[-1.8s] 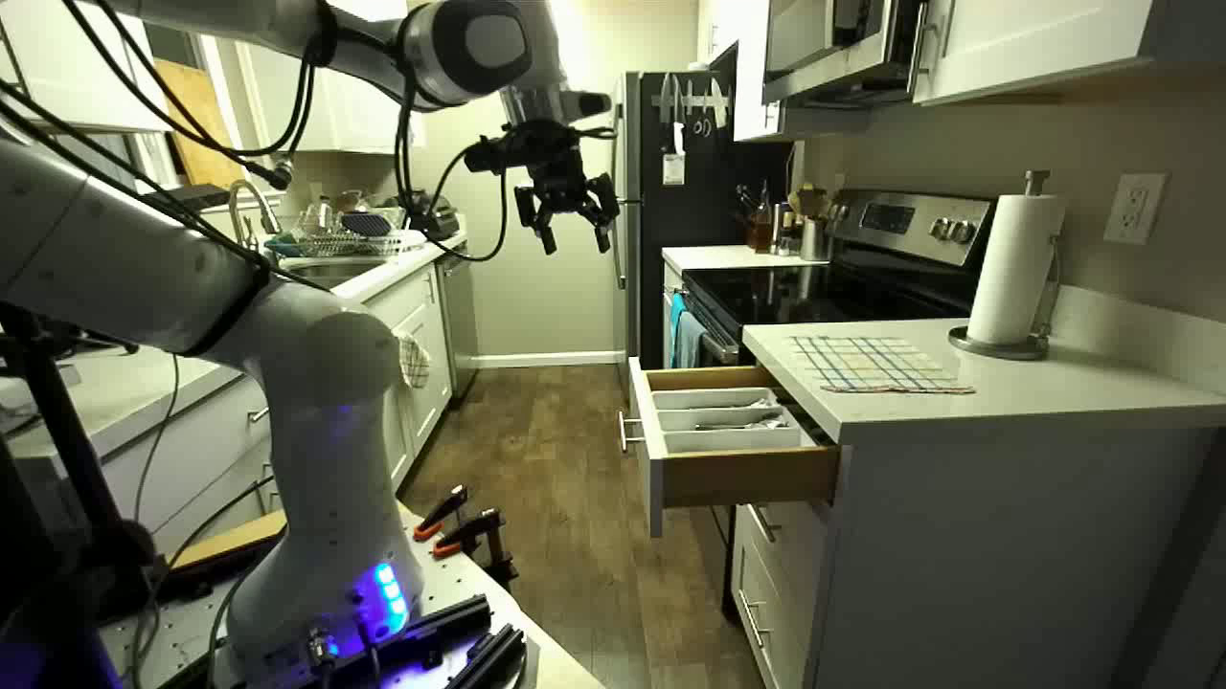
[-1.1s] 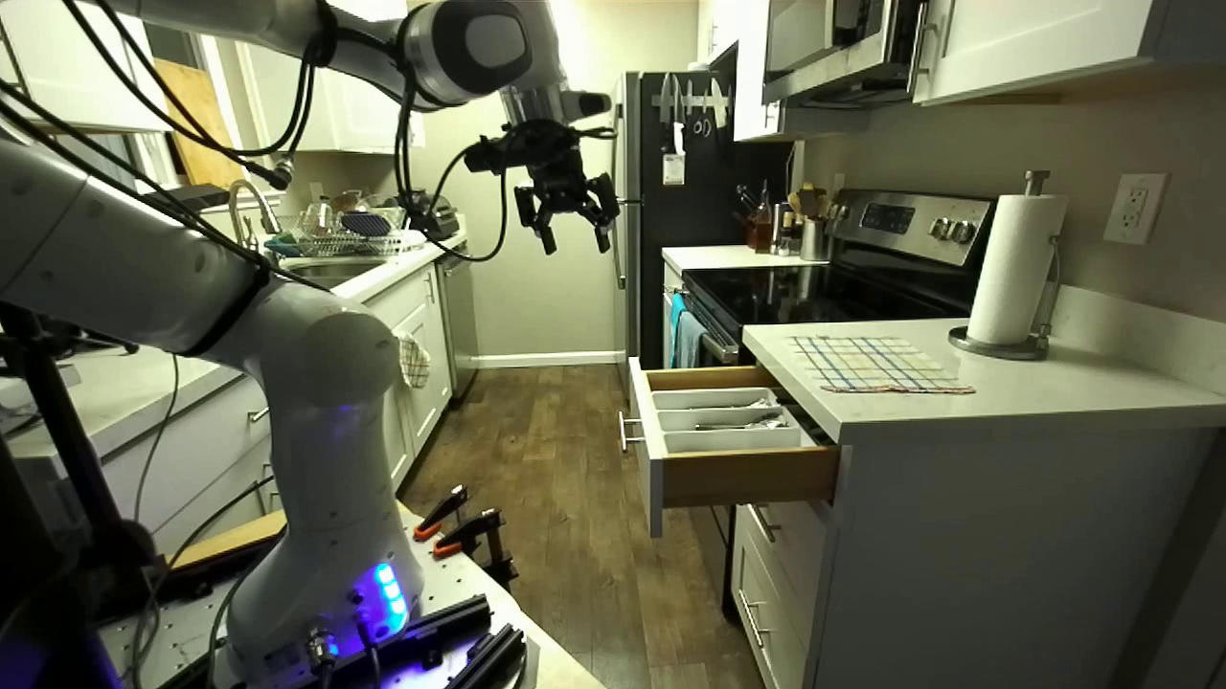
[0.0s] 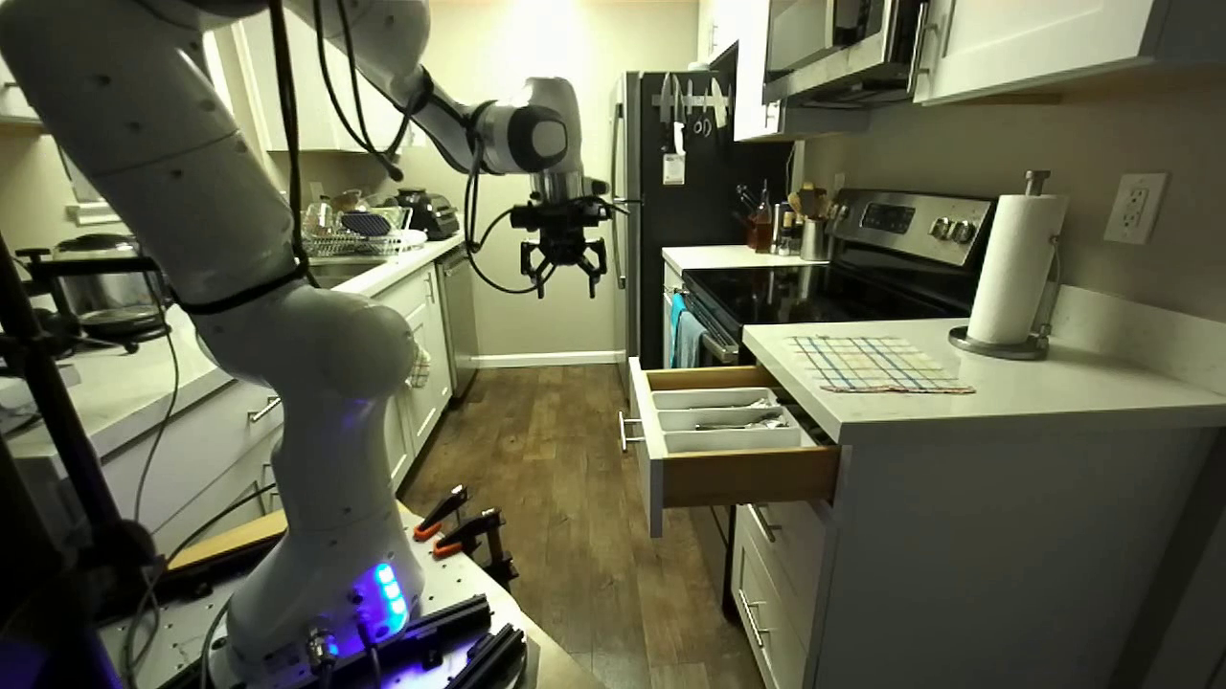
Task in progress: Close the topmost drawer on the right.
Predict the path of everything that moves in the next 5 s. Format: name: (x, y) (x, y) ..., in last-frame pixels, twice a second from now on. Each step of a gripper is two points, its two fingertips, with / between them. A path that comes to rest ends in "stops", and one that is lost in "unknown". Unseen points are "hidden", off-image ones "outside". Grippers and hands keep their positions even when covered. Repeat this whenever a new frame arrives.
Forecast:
white drawer with cutlery tray: (736, 433) (736, 433) (736, 433) (736, 433) (737, 433) (743, 432) (758, 431) (764, 431) stops
gripper: (592, 297)/(545, 298) (597, 328)/(553, 327) (596, 356)/(552, 355) (613, 374)/(571, 373) (629, 392)/(587, 389) (637, 396)/(595, 395) (661, 385)/(619, 386) (662, 381)/(621, 379) (646, 377)/(605, 373) (646, 388)/(605, 383) (662, 394)/(620, 390)

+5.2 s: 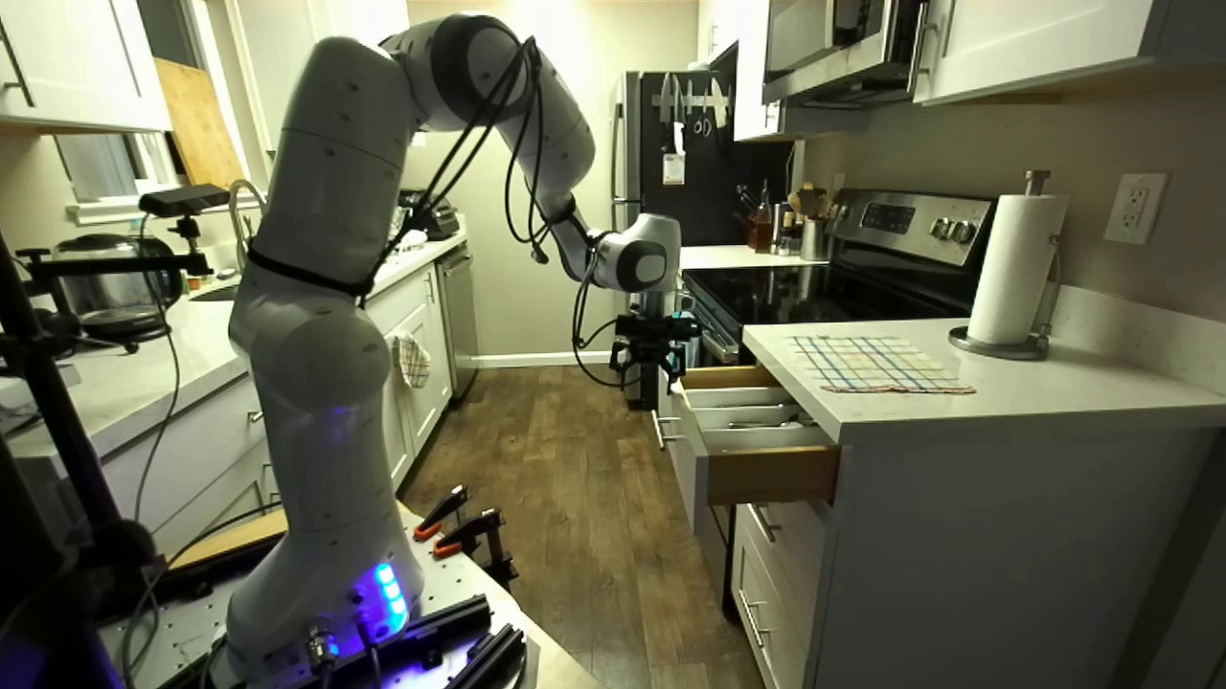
white drawer with cutlery tray: (770, 431) (782, 429) (789, 429) (789, 429) (789, 429) (789, 429) (789, 429) (791, 429) (797, 429) (816, 428) (848, 426)
gripper: (668, 394)/(626, 390) (681, 397)/(639, 392) (714, 382)/(670, 380) (726, 365)/(683, 364) (676, 383)/(634, 379) (653, 399)/(611, 394) (653, 398)/(611, 394) (659, 420)/(618, 415) (671, 423)/(632, 422) (689, 416)/(649, 416) (729, 408)/(688, 410)

